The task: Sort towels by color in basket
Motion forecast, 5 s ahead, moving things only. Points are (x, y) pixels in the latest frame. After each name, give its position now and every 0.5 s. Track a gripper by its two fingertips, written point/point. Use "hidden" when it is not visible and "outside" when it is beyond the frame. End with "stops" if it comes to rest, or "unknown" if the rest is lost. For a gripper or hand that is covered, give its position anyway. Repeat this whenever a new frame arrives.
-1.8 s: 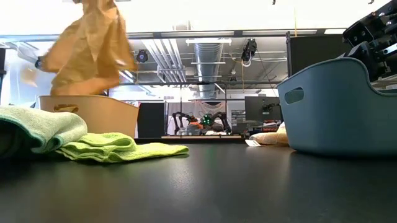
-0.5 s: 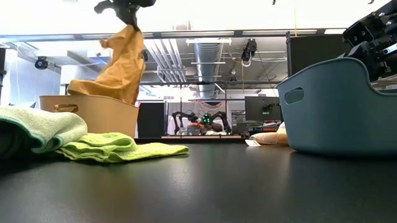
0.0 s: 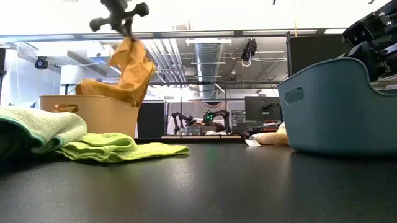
mustard orange towel: (120, 79) (105, 82) (99, 90) (113, 97) (107, 105) (100, 110) (108, 103) (109, 103) (104, 108) (101, 111) (99, 113)
orange basket: (89, 118) (89, 118) (89, 118) (89, 118) (89, 118) (90, 118) (96, 118) stops
left gripper: (131, 40)/(134, 40) (83, 58)/(86, 58) (65, 79)/(67, 79) (109, 95)/(112, 94) (99, 113)/(102, 112) (99, 122)/(105, 121) (96, 94)/(115, 92) (122, 94)/(138, 91) (114, 108)/(128, 105) (107, 106)/(120, 104) (103, 100)/(114, 98)
right gripper: (329, 69)/(331, 64) (329, 69)/(331, 64) (329, 69)/(331, 64) (323, 64)/(324, 59) (313, 43)/(314, 38) (312, 31)/(315, 26) (310, 34)/(311, 28) (308, 36)/(310, 30) (308, 36)/(310, 31) (307, 38)/(309, 33) (307, 40)/(309, 35)

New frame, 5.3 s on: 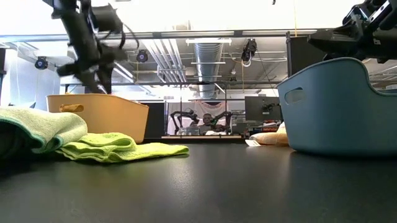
peach towel: (282, 136) (282, 136) (282, 136) (282, 136) (282, 136) (282, 136) (276, 133) (248, 113) (219, 92) (204, 85) (209, 105)
left gripper: (101, 96)/(110, 95) (116, 110)/(124, 108) (128, 115)/(135, 112) (133, 91)/(138, 85) (138, 71)/(141, 60) (139, 70)/(139, 58) (137, 80)/(135, 67) (139, 76)/(137, 63) (140, 72)/(138, 60) (141, 70)/(138, 57) (142, 68)/(138, 55)
right gripper: (307, 41)/(309, 36) (305, 49)/(311, 41) (301, 59)/(316, 56) (291, 84)/(312, 88) (280, 114)/(302, 115) (281, 130)/(295, 130) (287, 136)/(290, 136) outside outside (216, 9)/(220, 8) (223, 51)/(226, 50)

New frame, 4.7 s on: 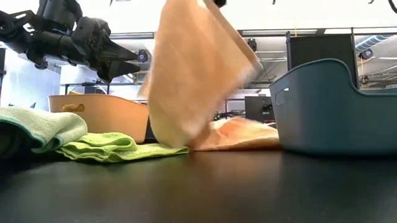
peach towel: (201, 85) (215, 118) (212, 125) (213, 129) (213, 133) (208, 127) (191, 113) (133, 70) (87, 40) (90, 57) (92, 75)
left gripper: (141, 69)/(138, 56) (142, 68)/(137, 54) (165, 69)/(159, 54) (191, 94)/(191, 83) (215, 133)/(223, 128) (210, 121)/(215, 118) (206, 111)/(209, 110) outside outside outside outside
right gripper: (216, 9)/(220, 8) (228, 79)/(231, 79) (227, 84)/(237, 81) (239, 51)/(249, 50) (247, 22)/(257, 27) (258, 22)/(265, 26) (266, 22)/(271, 25) (265, 21)/(271, 25) (264, 21)/(271, 25) (261, 22)/(269, 26) (257, 23)/(266, 26)

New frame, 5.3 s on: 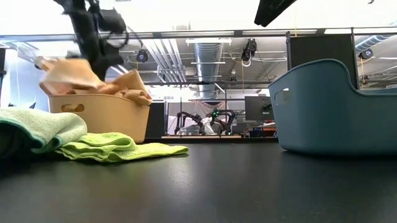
peach towel: (93, 86) (93, 98) (93, 98) (92, 98) (94, 97) (100, 96) (114, 98) (107, 104) (103, 106) (103, 102) (103, 100)
left gripper: (101, 88)/(104, 87) (108, 115)/(112, 115) (107, 110)/(112, 109) (77, 94)/(85, 92) (58, 86)/(66, 85) (68, 92)/(71, 91) (114, 104)/(117, 103) (115, 115)/(118, 114) (107, 117)/(110, 116) (87, 104)/(90, 103) (110, 76)/(113, 75)
right gripper: (255, 24)/(264, 27) (259, 30)/(265, 32) (263, 37)/(267, 38) (264, 38)/(267, 40) (264, 38)/(267, 40) (264, 38)/(267, 40) (263, 38)/(267, 40) (267, 46)/(271, 48) (269, 51)/(273, 52) stops

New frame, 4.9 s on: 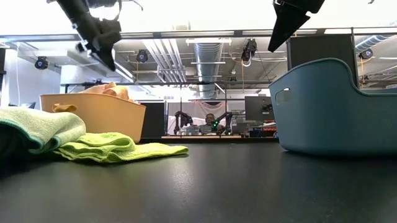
peach towel: (103, 100) (101, 103) (100, 104) (101, 103) (100, 103) (99, 102) (99, 102) (99, 101) (97, 102) (96, 104) (95, 106)
left gripper: (113, 71)/(115, 70) (99, 96)/(102, 95) (95, 102)/(98, 101) (101, 87)/(104, 86) (105, 98)/(108, 97) (113, 106)/(115, 105) (128, 93)/(131, 91) (126, 100)/(129, 99) (108, 100)/(111, 99) (87, 108)/(90, 107) (90, 107)/(93, 105)
right gripper: (268, 50)/(272, 52) (268, 50)/(272, 52) (267, 50)/(271, 52) (267, 50)/(271, 52) (266, 50)/(271, 52) (266, 51)/(270, 53) (267, 55)/(272, 57) (267, 60)/(272, 62) (260, 56)/(264, 58) (257, 55)/(261, 57) (257, 55)/(261, 57)

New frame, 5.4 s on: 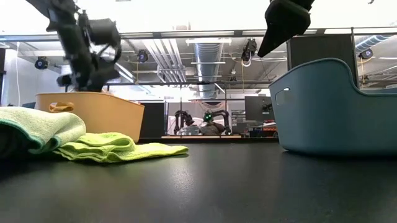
lime green towel: (117, 148) (117, 148) (117, 148) (117, 148) (117, 148) (117, 148) (117, 148) (135, 147) (181, 115) (252, 49) (314, 17)
pale green towel with teal trim: (35, 131) (35, 131) (35, 131) (35, 131) (35, 131) (35, 131) (35, 131) (43, 133) (65, 138) (78, 141) (79, 144)
left gripper: (93, 105)/(96, 104) (87, 90)/(90, 89) (84, 73)/(87, 72) (94, 78)/(97, 77) (104, 101)/(107, 99) (99, 77)/(102, 76) (80, 42)/(84, 40) (81, 30)/(85, 27) (91, 22)/(95, 19) (102, 34)/(104, 28) (104, 34)/(107, 28)
right gripper: (257, 55)/(261, 57) (257, 55)/(261, 57) (257, 55)/(261, 57) (257, 55)/(261, 57) (248, 58)/(252, 60) (191, 68)/(202, 71) (110, 99)/(131, 102) (135, 146)/(148, 147) (193, 103)/(198, 103) (220, 45)/(225, 45) outside

